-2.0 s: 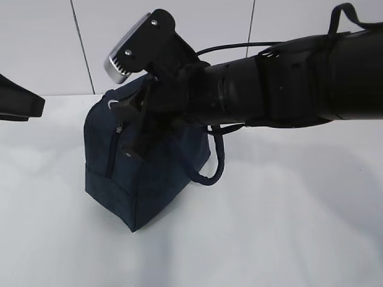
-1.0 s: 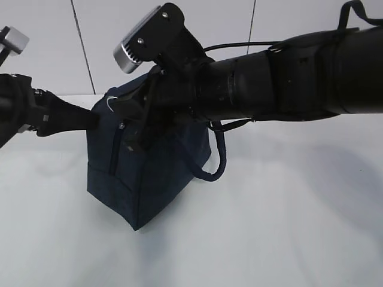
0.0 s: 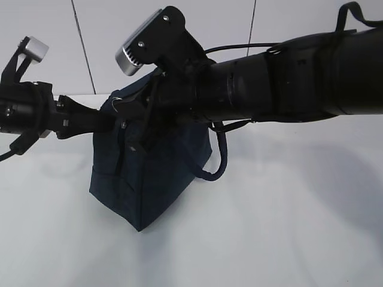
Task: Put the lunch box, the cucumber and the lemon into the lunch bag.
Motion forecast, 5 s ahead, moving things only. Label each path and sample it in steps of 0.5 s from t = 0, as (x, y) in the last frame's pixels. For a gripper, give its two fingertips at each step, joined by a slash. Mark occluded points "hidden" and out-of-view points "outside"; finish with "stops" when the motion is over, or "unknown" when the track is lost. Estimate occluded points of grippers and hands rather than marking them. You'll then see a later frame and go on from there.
navy lunch bag: (148, 148) (148, 143) (148, 139) (147, 145) (147, 149) (147, 153) (146, 157) stops
robot's left gripper: (113, 122)/(113, 122) (115, 120)/(115, 120) (116, 120)/(116, 120) (115, 128)/(115, 128) (112, 132)/(112, 132) (105, 139)/(105, 139) (107, 139)/(107, 139) (107, 139)/(107, 139) (107, 139)/(107, 139) (106, 140)/(106, 140) (106, 142)/(106, 142)
robot's right gripper: (122, 108)/(123, 107) (127, 82)/(127, 82) (127, 58)/(127, 57) (132, 78)/(132, 78) (143, 90)/(143, 90) (162, 77)/(163, 77) (157, 75)/(157, 75) (155, 84)/(155, 84) (158, 103)/(158, 102) (165, 98)/(165, 98) (184, 83)/(184, 83)

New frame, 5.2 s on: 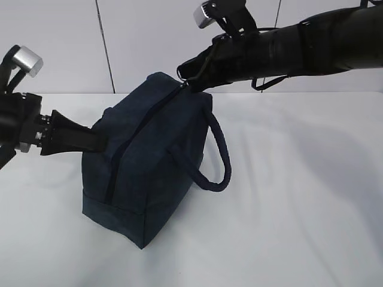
navy lunch bag: (144, 159) (143, 159) (143, 160) (141, 162) (139, 164) (140, 155) (136, 156) (136, 156) (135, 156) (134, 158) (130, 153)
robot's left gripper: (105, 144)/(105, 144) (105, 146)/(105, 146) (105, 146)/(105, 146) (103, 149)/(103, 149) (102, 151)/(102, 151) (102, 137)/(106, 137) (80, 106)/(91, 104) (69, 37)/(82, 31) (119, 54)/(132, 51) (140, 77)/(153, 75) (152, 83)/(156, 82)
robot's right gripper: (185, 71)/(185, 71) (184, 71)/(184, 71) (195, 81)/(195, 81) (192, 89)/(192, 89) (187, 95)/(188, 95) (180, 85)/(180, 85) (179, 86)/(180, 86) stops

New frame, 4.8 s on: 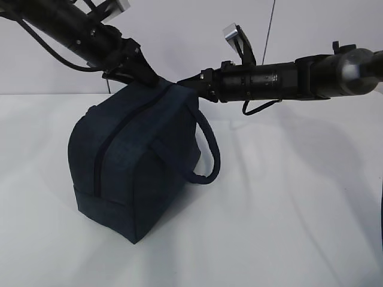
navy lunch bag: (133, 158) (125, 145) (120, 135) (119, 120) (119, 121) (119, 120) (122, 118) (124, 121) (123, 126) (122, 132) (121, 136)
robot's left gripper: (147, 85)/(157, 83) (154, 78)/(154, 78) (152, 68)/(152, 68) (149, 56)/(150, 56) (149, 55)/(149, 55) (148, 55)/(149, 55) (149, 54)/(149, 54) (151, 54)/(152, 54) (161, 75)/(164, 75) (148, 78)/(165, 71) (88, 13)/(113, 7)
robot's right gripper: (179, 88)/(179, 88) (179, 88)/(179, 88) (179, 88)/(179, 88) (181, 92)/(181, 92) (183, 96)/(183, 96) (182, 96)/(187, 97) (196, 80)/(209, 84) (211, 61)/(225, 61) (226, 44)/(242, 43) (243, 32)/(261, 31) (265, 54)/(288, 57)

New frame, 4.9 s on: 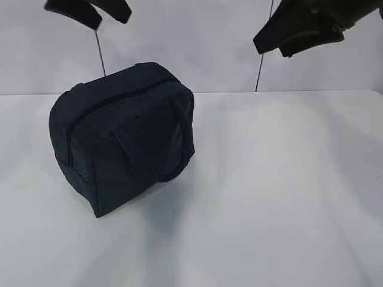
robot's left gripper: (103, 25)/(127, 19) outside outside outside stops
robot's right gripper: (257, 48)/(278, 51) (317, 68)/(352, 70) outside outside stops

